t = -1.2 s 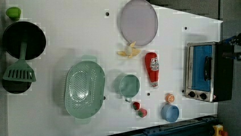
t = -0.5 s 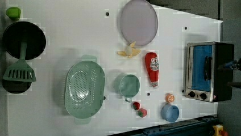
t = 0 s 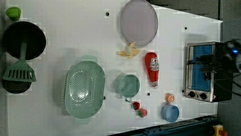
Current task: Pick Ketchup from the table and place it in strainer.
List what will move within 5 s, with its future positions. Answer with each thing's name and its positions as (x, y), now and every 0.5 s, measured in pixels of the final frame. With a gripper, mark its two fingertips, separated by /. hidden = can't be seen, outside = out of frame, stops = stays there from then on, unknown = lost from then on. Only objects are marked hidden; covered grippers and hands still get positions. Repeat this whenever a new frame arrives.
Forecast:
red ketchup bottle: (152, 68) (152, 68) (153, 68) (160, 70) (167, 71) (169, 73) (155, 76) (137, 80) (113, 85) (88, 91) (85, 90)
robot gripper: (188, 63)/(200, 70) (164, 66)/(169, 66) (152, 67)/(156, 66) (157, 69)/(161, 69) (162, 71)/(166, 71) (163, 73)/(167, 74) (148, 76)/(152, 77) (130, 80)/(134, 81) (108, 85)/(109, 86) (86, 90)/(84, 91) (107, 80)/(115, 85)

